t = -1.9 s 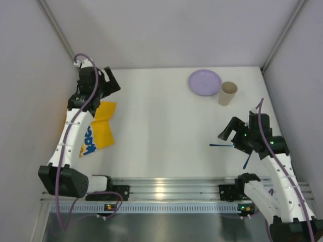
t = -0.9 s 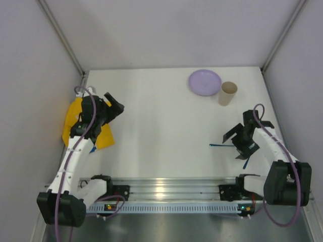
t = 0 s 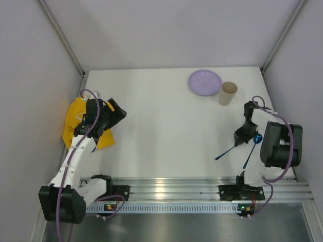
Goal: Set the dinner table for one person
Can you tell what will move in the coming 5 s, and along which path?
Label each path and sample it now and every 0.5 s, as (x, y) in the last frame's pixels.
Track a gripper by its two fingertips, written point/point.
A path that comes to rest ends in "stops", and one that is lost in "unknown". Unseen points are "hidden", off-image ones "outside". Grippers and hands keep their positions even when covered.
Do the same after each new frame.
yellow Pikachu placemat: (88, 126) (88, 126) (88, 126) (89, 126) (91, 125) (111, 119) (137, 113) (140, 115) (141, 115) stops
blue fork: (231, 149) (239, 126) stops
robot's left gripper: (114, 121)/(125, 113) (112, 126)/(123, 118) (105, 136)/(116, 131) (110, 132)/(114, 130) (112, 131)/(112, 131) (133, 108)/(133, 108) (165, 128)/(181, 132) (126, 123)/(141, 116) (126, 142)/(138, 134) (127, 139)/(137, 132) (135, 129)/(135, 129)
robot's right gripper: (237, 145)/(237, 145) (241, 118)/(248, 124) (239, 105)/(254, 116) (237, 115)/(253, 126) (237, 117)/(252, 128) (238, 120)/(254, 131) (238, 123)/(254, 134) (193, 119)/(208, 125) (180, 125)/(194, 131) (174, 127)/(187, 132) (174, 130)/(175, 131)

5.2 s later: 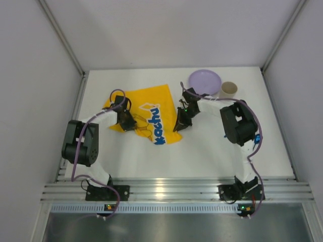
yellow Pikachu placemat: (144, 115) (158, 115) (166, 127) (171, 140) (173, 144) (173, 144) (173, 143) (171, 139) (169, 135) stops
robot's left gripper: (136, 129)/(136, 129) (129, 132)/(129, 132) (121, 135)/(121, 135) (116, 139)/(121, 139) (113, 134)/(130, 130) (141, 121)/(156, 118) (163, 121)/(178, 121) (162, 115)/(177, 115) (158, 111)/(173, 110) (160, 102)/(176, 101) (151, 114)/(168, 114)
robot's right gripper: (174, 131)/(174, 131) (196, 123)/(196, 123) (212, 133)/(212, 133) (223, 149)/(223, 149) (213, 153)/(230, 158) (214, 137)/(230, 142) (216, 138)/(232, 144) (217, 139)/(233, 144) (219, 135)/(235, 141) (229, 123)/(243, 131) (239, 121)/(247, 127)

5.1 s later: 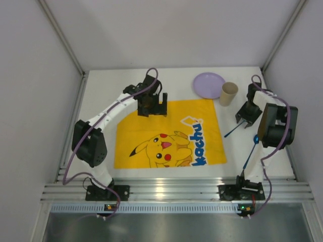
yellow Pikachu placemat: (168, 135) (168, 135) (168, 135) (168, 135) (168, 135) (168, 135) (168, 135) (167, 135) (163, 136) stops
blue fork: (239, 126) (241, 124) (237, 122) (227, 125) (224, 125) (185, 119) (141, 117) (133, 137) (129, 140) stops
robot's left gripper: (149, 116)/(165, 115) (141, 120)/(158, 119) (176, 112)/(191, 116) (209, 124)/(221, 129) (220, 132)/(220, 132) (207, 137)/(207, 137) (139, 124)/(139, 124) (134, 142)/(134, 142) (125, 146)/(135, 142) (122, 135)/(132, 131) (129, 132)/(138, 127)
robot's right gripper: (239, 123)/(246, 127) (244, 123)/(244, 123) (248, 107)/(248, 107) (231, 120)/(231, 120) (228, 119)/(228, 119) (218, 107)/(231, 119) (218, 108)/(231, 121) (217, 110)/(230, 123) (217, 113)/(231, 124) (232, 125)/(247, 137) (253, 132)/(267, 145)

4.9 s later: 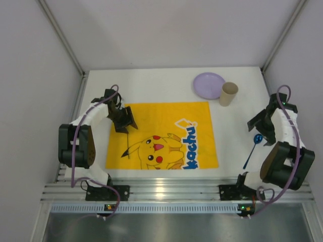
blue spoon: (253, 150) (253, 150) (249, 141) (235, 128) (214, 122) (193, 139) (191, 140) stops
beige cup: (228, 94) (228, 94) (228, 94) (228, 94) (228, 94) (228, 94) (228, 94) (228, 94) (229, 93) (218, 89) (197, 95)
robot's left gripper: (128, 132)/(137, 128) (131, 133)/(139, 129) (132, 132)/(139, 127) (135, 116)/(143, 112) (134, 117)/(142, 113) (131, 116)/(140, 111) (129, 115)/(139, 111) (129, 115)/(139, 111) (128, 115)/(138, 111) (127, 116)/(137, 112) (128, 118)/(138, 114)
robot's right gripper: (251, 131)/(265, 145) (249, 143)/(259, 154) (253, 145)/(253, 145) (241, 114)/(241, 114) (212, 118)/(212, 118) (192, 134)/(193, 134) (184, 131)/(197, 131) (222, 88)/(236, 94) (232, 93)/(243, 98) (233, 85)/(234, 85) (207, 98)/(207, 98)

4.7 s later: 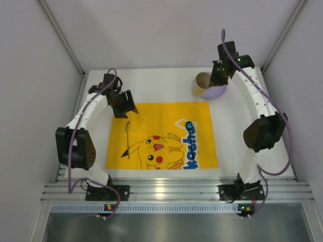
beige cup: (201, 84) (193, 104) (190, 109) stops
purple plate: (209, 85) (209, 85) (209, 85) (209, 85) (209, 85) (208, 84) (196, 70) (176, 68) (168, 76) (167, 77) (162, 108)
robot's left gripper: (128, 117)/(138, 113) (128, 119)/(138, 115) (128, 121)/(138, 116) (128, 121)/(138, 116) (127, 121)/(137, 116) (126, 117)/(136, 113) (127, 102)/(137, 98) (141, 82)/(151, 75) (145, 81)/(154, 74) (149, 80)/(149, 80) (143, 110)/(143, 110)
robot's right gripper: (212, 85)/(212, 85) (202, 103)/(203, 103) (194, 104)/(207, 106) (214, 79)/(227, 85) (216, 89)/(226, 97) (221, 94)/(222, 95) (219, 75)/(219, 75) (191, 77)/(191, 77) (187, 81)/(187, 82) (175, 80)/(188, 86) (210, 71)/(225, 80)

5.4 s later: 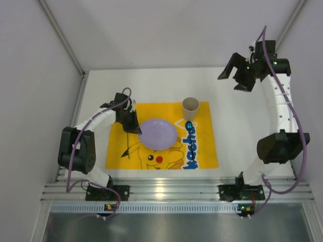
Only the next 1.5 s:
robot's left gripper: (141, 133)/(141, 133) (134, 130)/(148, 126) (117, 113)/(134, 109) (110, 124)/(128, 122)
robot's right gripper: (219, 78)/(234, 88) (220, 82)/(235, 91) (222, 91)/(237, 99) (211, 122)/(224, 130)

